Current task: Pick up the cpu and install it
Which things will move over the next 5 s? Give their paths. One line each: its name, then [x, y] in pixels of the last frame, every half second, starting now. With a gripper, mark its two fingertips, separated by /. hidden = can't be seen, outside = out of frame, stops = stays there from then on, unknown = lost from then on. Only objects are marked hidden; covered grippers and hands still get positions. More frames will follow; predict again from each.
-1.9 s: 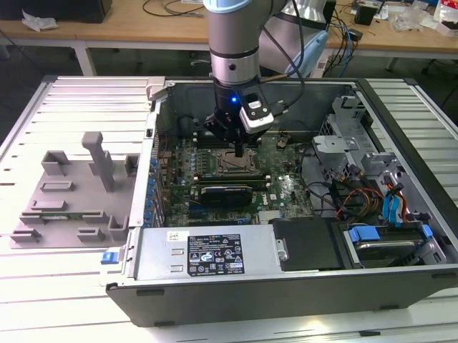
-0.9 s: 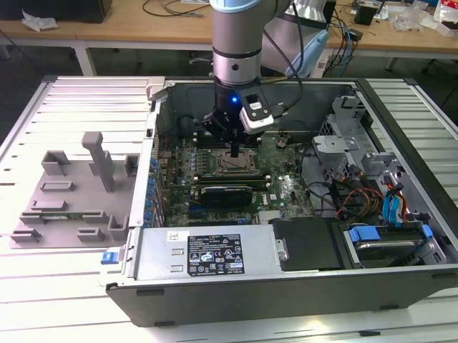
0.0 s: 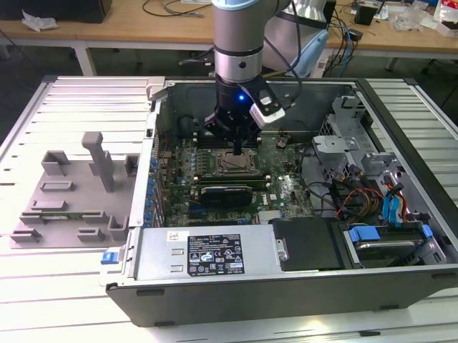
gripper: [237, 154]/[237, 154] [237, 155]/[237, 155] [237, 156]/[237, 156] [237, 156]/[237, 156] [237, 156]/[237, 156] [238, 155]/[237, 155] [238, 159]/[238, 159] [238, 165]/[238, 165] [236, 166]/[235, 166] [232, 168]/[232, 168] [232, 168]/[232, 168]

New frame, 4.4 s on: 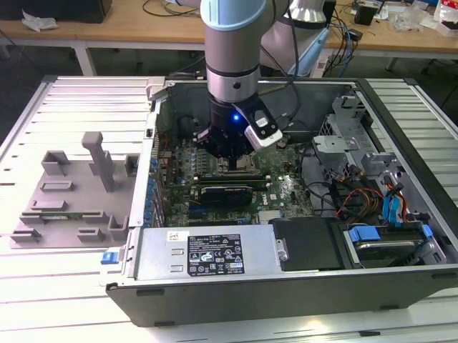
gripper: [232, 168]/[232, 168] [232, 168]/[232, 168] [232, 169]/[232, 169] [232, 169]/[232, 169] [232, 169]/[232, 169] [231, 169]/[231, 169] [227, 169]/[226, 169] [225, 169]/[225, 169] [223, 170]/[222, 170] stops

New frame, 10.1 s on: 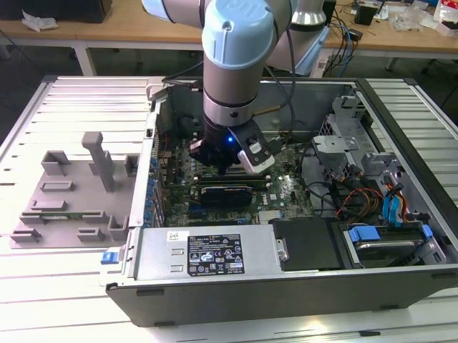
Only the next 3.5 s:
gripper: [222, 173]/[222, 173] [221, 173]/[221, 173] [219, 173]/[219, 173] [217, 172]/[216, 172] [215, 173]/[215, 173] [215, 169]/[215, 169] [216, 165]/[215, 165] [232, 163]/[232, 163]

